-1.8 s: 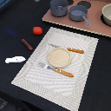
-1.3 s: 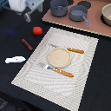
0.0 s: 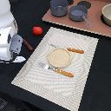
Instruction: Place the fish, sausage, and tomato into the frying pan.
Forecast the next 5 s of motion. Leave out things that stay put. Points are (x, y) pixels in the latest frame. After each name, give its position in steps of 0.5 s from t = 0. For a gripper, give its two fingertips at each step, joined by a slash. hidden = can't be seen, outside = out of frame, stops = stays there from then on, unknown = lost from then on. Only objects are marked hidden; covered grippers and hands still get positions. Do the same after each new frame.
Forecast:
white toy fish: (15, 60) (15, 60) (15, 60) (15, 60) (16, 60) (26, 47) (39, 31) hidden hidden (68, 0) (78, 2)
gripper: (11, 57)/(15, 45) (13, 61)/(15, 48) (15, 63)/(16, 51) (15, 64)/(16, 52) (15, 60)/(15, 56) (23, 51)/(23, 46) (39, 31)/(39, 27) (54, 7)/(53, 4) outside outside (81, 1)/outside

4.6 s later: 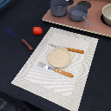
white toy fish: (68, 0) (81, 2) (83, 7) (79, 15) stops
gripper: outside (82, 2)/outside (84, 7)/(83, 4) (86, 9)/(81, 2) (80, 8)/(75, 0) (72, 7)/outside (63, 11)/(60, 3) (54, 18)/(53, 9) (44, 28)/(45, 18) (32, 36)/(39, 26) (22, 40)/(34, 33)

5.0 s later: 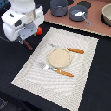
brown sausage: (27, 45) (27, 45) (27, 45) (26, 45) (29, 43) (39, 32) (51, 18) (66, 4) hidden (81, 2) (83, 6)
gripper: (22, 40)/(34, 33) (21, 46)/(34, 40) (20, 49)/(33, 43) (22, 48)/(31, 44) (27, 46)/(29, 45) (37, 34)/(40, 32) (51, 19)/(54, 17) (67, 1)/outside outside (83, 1)/outside (86, 5)/(87, 3)

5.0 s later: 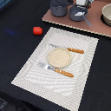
brown sausage: (83, 6) (81, 8) (80, 10) (78, 12) stops
gripper: (86, 5)/(87, 3) (85, 5)/(87, 0) (79, 0)/outside outside outside outside (51, 4)/outside (45, 11)/(52, 4) (42, 16)/(47, 9) (36, 25)/(41, 16) (36, 27)/(40, 19)

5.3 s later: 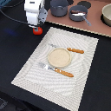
red tomato: (38, 31) (38, 31) (38, 31) (38, 30) (40, 27) (44, 22) (52, 12) hidden hidden hidden (74, 3)
gripper: (37, 28)/(40, 20) (37, 31)/(40, 23) (37, 34)/(40, 25) (37, 35)/(40, 26) (38, 33)/(40, 28) (43, 24)/(45, 19) (55, 11)/(55, 7) outside outside (75, 0)/outside (75, 6)/(73, 1)

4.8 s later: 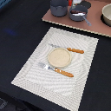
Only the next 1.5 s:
red tomato: (73, 2) (77, 3) (77, 5) (74, 10)
gripper: (74, 4)/outside (78, 5)/outside (78, 7)/(78, 2) (81, 6)/outside

